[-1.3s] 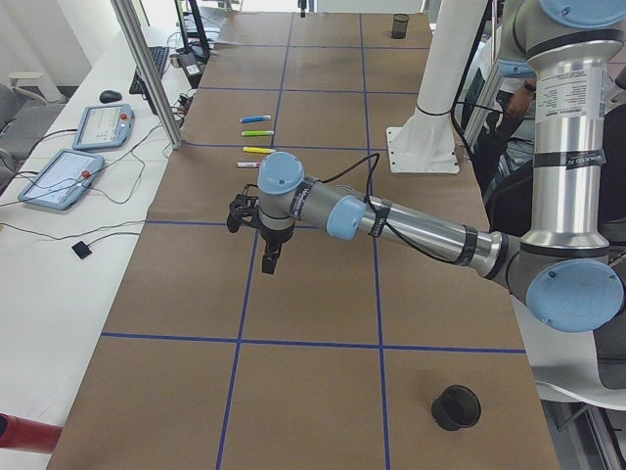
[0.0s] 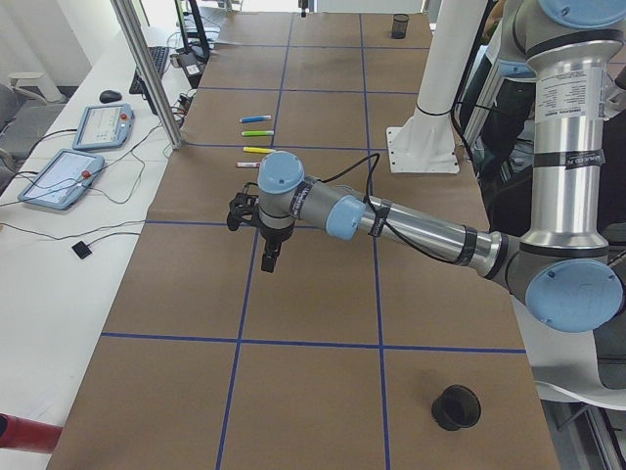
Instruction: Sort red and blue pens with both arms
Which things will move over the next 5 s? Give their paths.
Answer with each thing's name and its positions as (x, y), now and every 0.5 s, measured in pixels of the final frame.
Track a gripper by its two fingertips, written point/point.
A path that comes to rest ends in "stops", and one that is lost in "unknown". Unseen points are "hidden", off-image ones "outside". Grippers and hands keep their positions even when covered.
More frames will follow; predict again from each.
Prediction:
robot's left gripper: (269, 268)/(278, 238) (269, 268)/(278, 238) (272, 267)/(281, 238) (273, 267)/(282, 238) (270, 258)/(279, 229) (262, 224)/(271, 200) (258, 192)/(267, 172) (242, 172)/(250, 155) (239, 171)/(247, 156) (246, 170)/(252, 156) (248, 169)/(252, 159)
robot's right gripper: (303, 19)/(299, 10) (303, 18)/(300, 9) (303, 18)/(300, 9) (304, 18)/(300, 9) (305, 16)/(302, 8) (307, 17)/(304, 9) (308, 18)/(304, 10) (308, 25)/(304, 16) (305, 35)/(302, 27) (305, 38)/(303, 30) (305, 40)/(304, 32)

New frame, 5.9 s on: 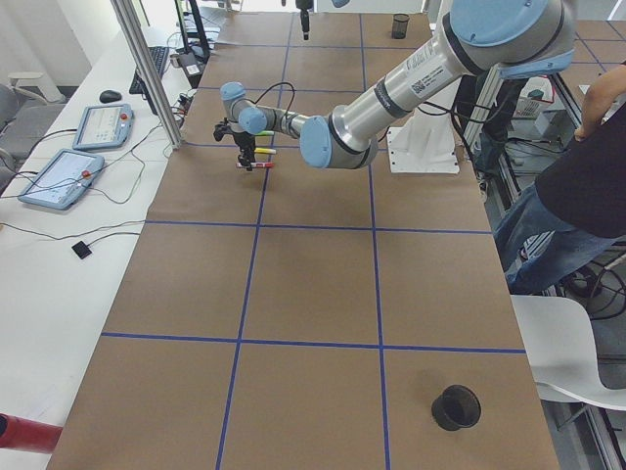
red pen: (255, 164) (255, 166) (258, 164) (264, 159) (270, 155) (277, 199) (285, 245) (292, 291) (339, 335) (384, 360) (429, 383)
robot's left gripper: (249, 171)/(253, 163) (252, 170)/(253, 166) (251, 164)/(252, 161) (250, 151)/(251, 148) (266, 159)/(267, 155) (279, 191)/(280, 187) (291, 239)/(291, 233) (295, 297)/(295, 291) (343, 344)/(343, 337) (415, 389)/(414, 381) (453, 399)/(451, 391)
robot's right gripper: (305, 41)/(304, 33) (305, 41)/(304, 33) (305, 41)/(304, 33) (302, 43)/(300, 34) (297, 57)/(295, 47) (290, 71)/(290, 61) (282, 81)/(282, 72) (280, 83)/(281, 73) stops

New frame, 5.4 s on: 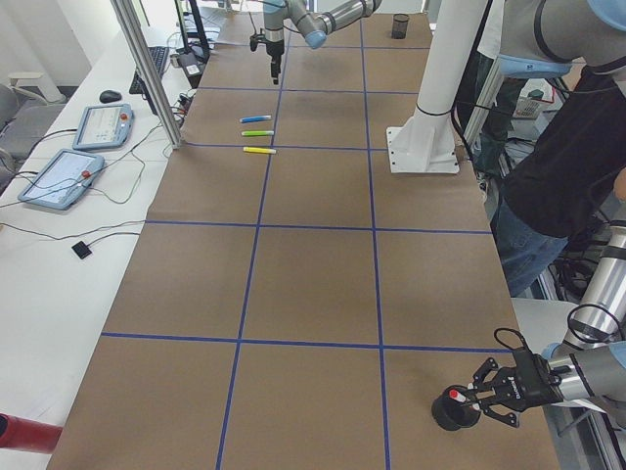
red pen: (464, 400) (465, 406) (461, 407) (454, 407) stops
robot's left gripper: (460, 404)/(457, 396) (462, 410)/(459, 399) (465, 420)/(455, 380) (385, 410)/(385, 369) (278, 374)/(282, 333) (217, 312)/(223, 276) (207, 270)/(214, 239) (210, 257)/(216, 227) stops
robot's right gripper: (275, 85)/(277, 75) (275, 85)/(277, 75) (275, 85)/(277, 75) (275, 85)/(277, 75) (271, 89)/(274, 78) (259, 98)/(263, 88) (251, 114)/(254, 103) (253, 120)/(255, 110) (254, 120)/(255, 114) stops

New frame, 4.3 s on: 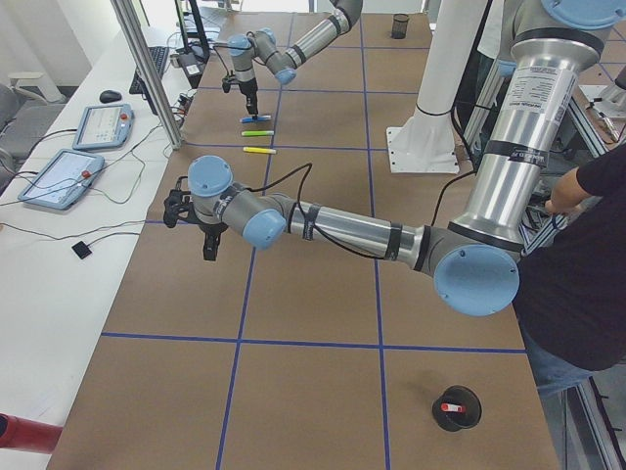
blue pen: (255, 118) (255, 118) (255, 118) (256, 118) (262, 97) (269, 75) (282, 52) (304, 25) (322, 7) (334, 3) (345, 3)
robot's left gripper: (212, 254)/(218, 224) (213, 255)/(219, 225) (213, 255)/(219, 225) (212, 254)/(218, 224) (213, 253)/(218, 223) (214, 253)/(220, 223) (222, 249)/(226, 220) (222, 247)/(227, 219) (220, 243)/(224, 215) stops
robot's right gripper: (255, 120)/(255, 115) (255, 121)/(255, 116) (256, 123)/(257, 118) (256, 121)/(256, 119) (255, 108)/(256, 106) (263, 81)/(263, 79) (283, 52)/(283, 50) (306, 23)/(306, 21) (325, 10)/(325, 8) (332, 6)/(332, 4) (342, 4)/(342, 2)

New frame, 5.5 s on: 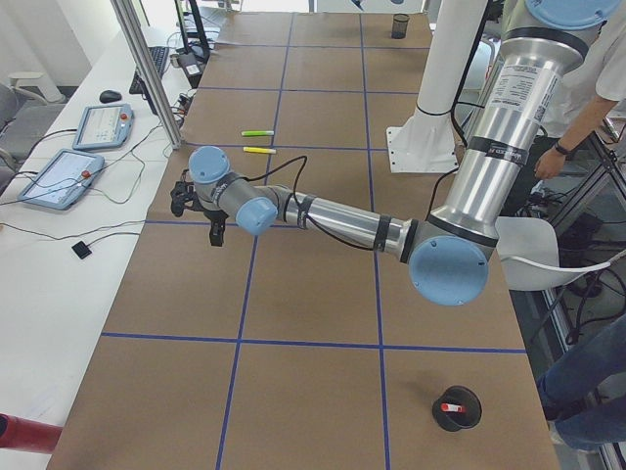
blue pen: (357, 3) (367, 6) (376, 8) (377, 8) (376, 5) (375, 3) (376, 1) (382, 2) (387, 4) stops
robot's left gripper: (219, 241)/(224, 213) (220, 239)/(224, 211) (221, 239)/(225, 211) (222, 238)/(225, 210) (224, 240)/(227, 212) (227, 240)/(229, 213) (230, 240)/(232, 212) (230, 238)/(232, 211) stops
robot's right gripper: (358, 8)/(358, 7) (370, 12)/(370, 11) (375, 13)/(374, 12) (377, 13)/(377, 11) (375, 8)/(375, 7) (372, 4)/(372, 2) (372, 1)/outside (380, 5)/(380, 3) (385, 8)/(385, 6) (387, 11)/(388, 10) (388, 12)/(388, 11)

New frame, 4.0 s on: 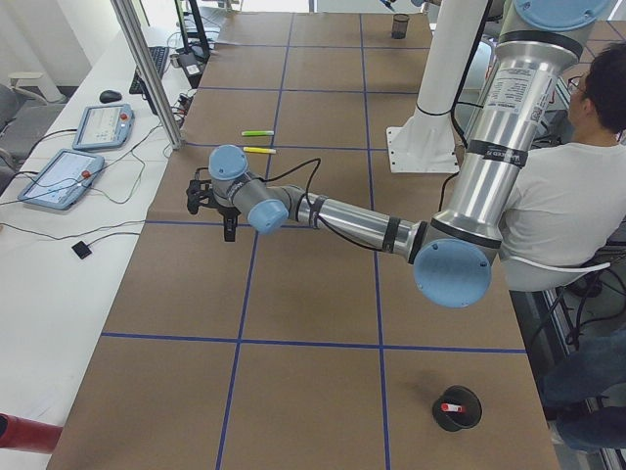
blue pen: (387, 4) (388, 6) (390, 8) (391, 9) (392, 11) (393, 13) (394, 16) (398, 22) stops
robot's left gripper: (230, 237)/(232, 210) (230, 235)/(232, 207) (230, 234)/(233, 206) (230, 232)/(233, 204) (231, 229)/(233, 201) (231, 226)/(233, 199) (232, 223)/(233, 195) (235, 219)/(236, 192) (238, 219)/(238, 191) (240, 220)/(240, 193) (242, 225)/(243, 197)
robot's right gripper: (385, 8)/(385, 7) (387, 11)/(388, 10) (388, 12)/(388, 11) (389, 13)/(389, 11) (389, 14)/(389, 12) (391, 17)/(391, 15) (391, 19)/(392, 15) (392, 18)/(394, 8) outside outside outside

